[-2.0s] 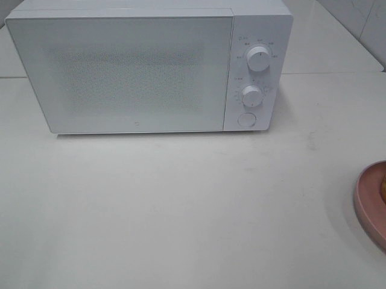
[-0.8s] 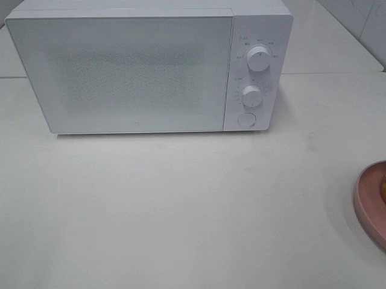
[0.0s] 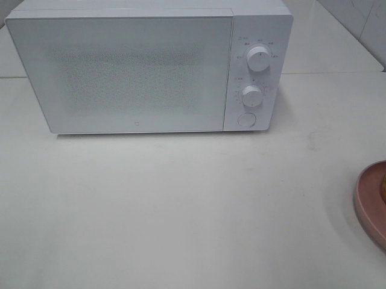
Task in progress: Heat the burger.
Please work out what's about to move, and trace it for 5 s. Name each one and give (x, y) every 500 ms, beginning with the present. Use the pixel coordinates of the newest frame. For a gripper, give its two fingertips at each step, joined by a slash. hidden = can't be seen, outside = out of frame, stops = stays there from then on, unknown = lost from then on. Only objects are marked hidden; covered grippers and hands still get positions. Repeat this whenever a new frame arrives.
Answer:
black robot gripper: outside (359, 98)/(361, 86) (327, 84)/(329, 73) (303, 106)/(306, 97) (271, 120)/(275, 113) (268, 128)/(272, 121) (271, 123)/(277, 116) (279, 125)/(285, 117) (283, 146)/(285, 138) (277, 152)/(278, 145) (258, 141)/(258, 134)

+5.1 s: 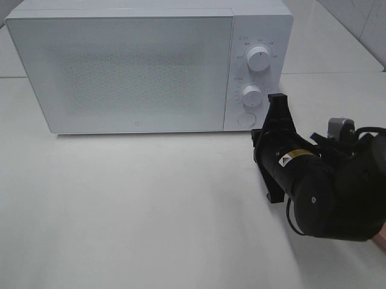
white microwave door: (128, 75) (128, 75) (128, 75) (128, 75) (128, 75) (128, 75) (115, 92) (92, 121) (79, 131) stops
black robot gripper: (253, 138)/(254, 131) (249, 130)/(250, 123) (245, 125)/(245, 119) (246, 122)/(247, 115) (245, 122)/(246, 116) (244, 122)/(245, 115) (243, 121)/(244, 115) (243, 120)/(244, 114) (247, 124)/(248, 118) (261, 140)/(267, 134) (281, 162)/(297, 154)

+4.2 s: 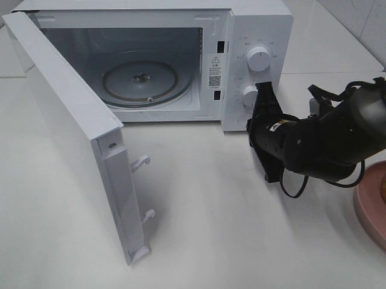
black robot gripper: (249, 127)/(250, 121) (269, 149)/(279, 142) (290, 171)/(308, 163) (316, 192)/(341, 181) (361, 208)/(385, 190) (348, 219)/(383, 201) (334, 228)/(374, 207) (334, 230)/(372, 209) (342, 231)/(370, 214) (355, 230)/(370, 219) (373, 231)/(379, 222)

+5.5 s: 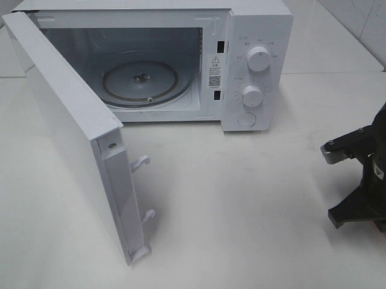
pink plate: (385, 202) hidden hidden (378, 173) (338, 175) (302, 170) (273, 169) (257, 163) (247, 159) (227, 146) (208, 133)
burger: hidden hidden hidden (373, 140) (322, 148) (279, 149) (245, 150) (229, 144) (226, 142) (208, 130) (190, 118)
black robot gripper: (382, 230)/(385, 222) (385, 220)/(385, 212) (385, 206)/(385, 197) (383, 190)/(384, 180) (362, 174)/(364, 163) (329, 162)/(331, 152) (300, 154)/(304, 144) (283, 143)/(288, 132) (282, 133)/(288, 123) (261, 120)/(267, 111) (240, 108)/(245, 98)

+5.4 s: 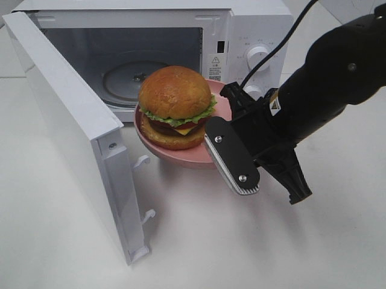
pink plate: (192, 123) (168, 112) (150, 101) (141, 89) (142, 80) (145, 75) stops
burger: (176, 108) (153, 98) (132, 89) (124, 74) (125, 65) (127, 60) stops
black robot gripper: (224, 98)/(229, 89) (197, 87)/(201, 79) (175, 77)/(179, 70) (163, 65)/(167, 58) (160, 59)/(165, 51) (161, 56)/(165, 49) (161, 56)/(165, 48) (161, 61)/(165, 46) (166, 70)/(169, 43) (172, 80)/(174, 39) (195, 104)/(207, 38)

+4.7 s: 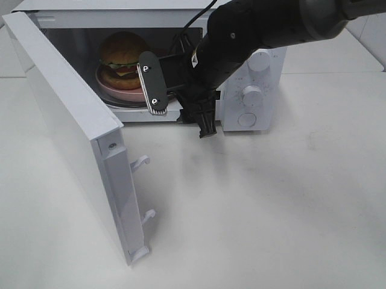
black robot gripper: (182, 84)/(185, 36) (203, 117)/(222, 39) (232, 146)/(274, 51) (276, 168)/(320, 99) (343, 179)/(385, 132) outside outside outside outside outside outside

